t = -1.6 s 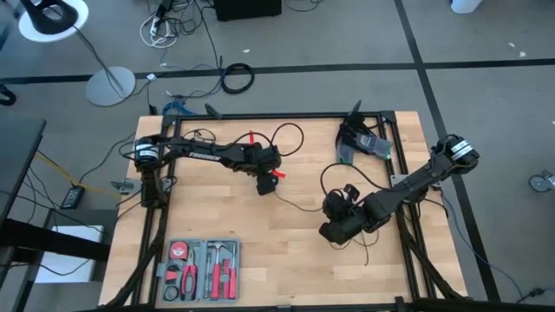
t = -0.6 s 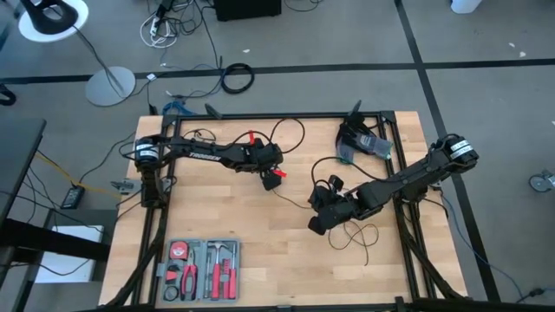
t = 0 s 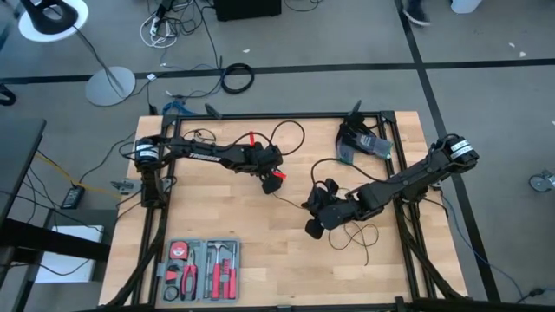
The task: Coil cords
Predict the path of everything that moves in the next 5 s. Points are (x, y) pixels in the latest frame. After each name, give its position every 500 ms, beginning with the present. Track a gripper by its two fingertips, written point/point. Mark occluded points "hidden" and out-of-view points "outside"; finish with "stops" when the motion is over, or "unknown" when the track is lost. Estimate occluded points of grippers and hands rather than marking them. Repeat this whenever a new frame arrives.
black wire spool: hidden hidden hidden hidden hidden hidden hidden hidden (297, 188) (302, 185) (304, 178)
robot's left gripper: (269, 161)/(276, 176) (268, 163)/(276, 181) (272, 172)/(276, 190) (271, 171)/(276, 189) (270, 172)/(276, 190) (270, 171)/(276, 189) (266, 171)/(272, 189) (264, 169)/(270, 186) (267, 170)/(273, 188) (260, 166)/(267, 183) (265, 166)/(272, 184)
robot's right gripper: (303, 205)/(303, 205) (293, 203)/(294, 203) (277, 206)/(278, 205) (272, 213)/(274, 206) (276, 214)/(278, 208) (278, 212)/(278, 211) (283, 209)/(283, 209) (315, 224)/(315, 224) (346, 236)/(346, 236) (360, 239)/(360, 239) (335, 225)/(335, 225)

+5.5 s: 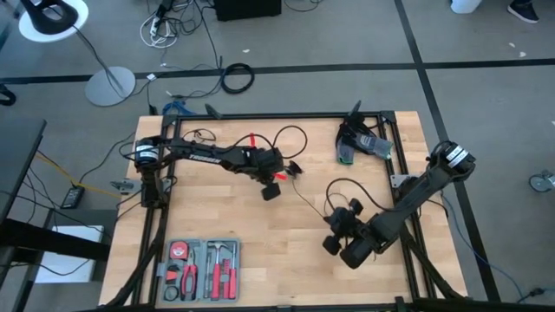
robot's left gripper: (272, 169)/(278, 187) (275, 158)/(284, 175) (283, 146)/(294, 161) (283, 146)/(293, 162) (278, 153)/(286, 169) (271, 156)/(280, 173) stops
robot's right gripper: (325, 218)/(325, 218) (318, 217)/(318, 217) (314, 213)/(314, 213) (314, 212)/(314, 212) (312, 217)/(312, 217) (314, 224)/(314, 224) (315, 227)/(317, 225) (315, 226)/(318, 222) (317, 199)/(320, 197) (306, 170)/(309, 168) (298, 160)/(304, 156)

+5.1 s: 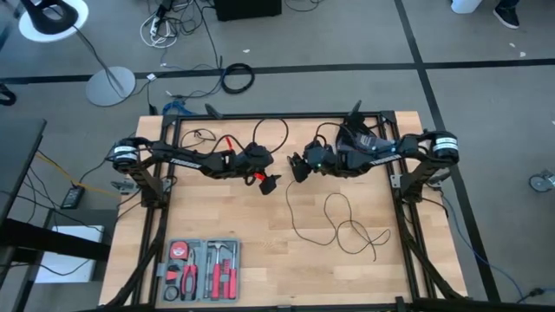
black wire spool: (295, 161) (285, 164) (274, 169) (266, 167) stops
robot's left gripper: (273, 158)/(281, 175) (267, 161)/(275, 178) (262, 161)/(269, 179) (259, 161)/(267, 179) (255, 156)/(264, 174) (254, 155)/(263, 173) (262, 162)/(269, 180) stops
robot's right gripper: (296, 161)/(303, 157) (292, 160)/(293, 160) (274, 171)/(274, 171) (274, 168)/(276, 167) (275, 171)/(277, 170) (281, 181)/(281, 181) (297, 178)/(297, 178) (293, 173)/(293, 173) (282, 174)/(283, 169) stops

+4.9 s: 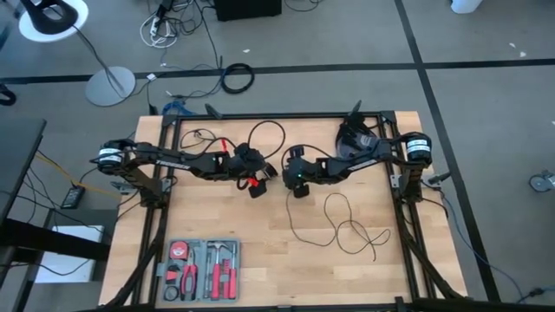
black wire spool: (269, 171) (263, 167) (269, 170) (275, 172) (279, 167) (268, 175) (248, 193) (252, 205) (260, 211) stops
robot's left gripper: (262, 159)/(270, 178) (256, 146)/(267, 162) (254, 148)/(266, 162) (261, 150)/(271, 164) (266, 156)/(274, 170) (264, 158)/(272, 173) (263, 158)/(271, 173) (263, 159)/(271, 174) (270, 154)/(276, 170) (274, 155)/(280, 170) (275, 151)/(283, 165)
robot's right gripper: (287, 172)/(286, 166) (286, 172)/(286, 171) (285, 174)/(285, 174) (284, 180)/(284, 180) (288, 180)/(288, 180) (292, 188)/(292, 188) (301, 192)/(301, 192) (314, 184)/(314, 184) (315, 179)/(315, 179) (309, 185)/(309, 185) (302, 186)/(302, 186)

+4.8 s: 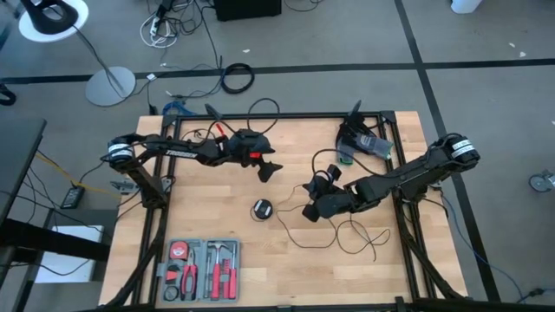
black wire spool: (263, 209) (263, 209) (263, 209) (263, 209) (263, 208) (265, 202) stops
robot's left gripper: (275, 151)/(283, 166) (277, 154)/(284, 168) (281, 163)/(284, 177) (288, 169)/(289, 189) (288, 162)/(292, 182) (283, 153)/(289, 166) (286, 160)/(289, 168) (289, 164)/(291, 172) (289, 165)/(289, 165) stops
robot's right gripper: (304, 186)/(304, 186) (302, 186)/(302, 186) (302, 186)/(302, 186) (300, 186)/(300, 186) (292, 186)/(292, 186) (294, 192)/(294, 192) (293, 194)/(293, 194) (291, 194)/(291, 194) (292, 198)/(292, 198) (308, 210)/(308, 210) (308, 209)/(308, 209)

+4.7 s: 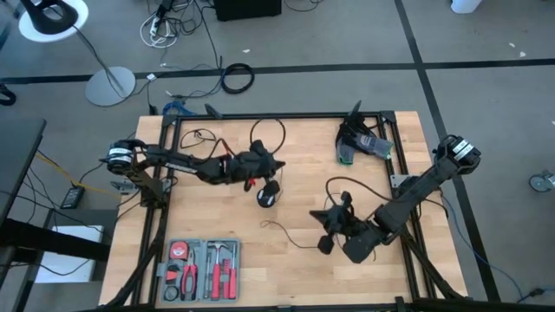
black wire spool: (266, 198) (266, 198) (266, 197) (266, 196) (266, 195) (267, 194) (267, 194) (269, 190) (280, 168) (297, 151) (307, 150)
robot's left gripper: (285, 160)/(285, 160) (285, 163)/(286, 165) (285, 160)/(287, 166) (290, 158)/(291, 164) (292, 153)/(294, 160) (293, 156)/(295, 162) (293, 157)/(294, 163) (290, 156)/(292, 162) (288, 147)/(291, 153) stops
robot's right gripper: (311, 214)/(311, 214) (305, 202)/(305, 202) (300, 192)/(301, 192) (289, 179)/(292, 176) (285, 176)/(287, 171) (285, 173)/(287, 169) (278, 176)/(280, 172) (277, 180)/(277, 180) (282, 207)/(282, 207) (303, 222)/(303, 222) (324, 231)/(324, 231)

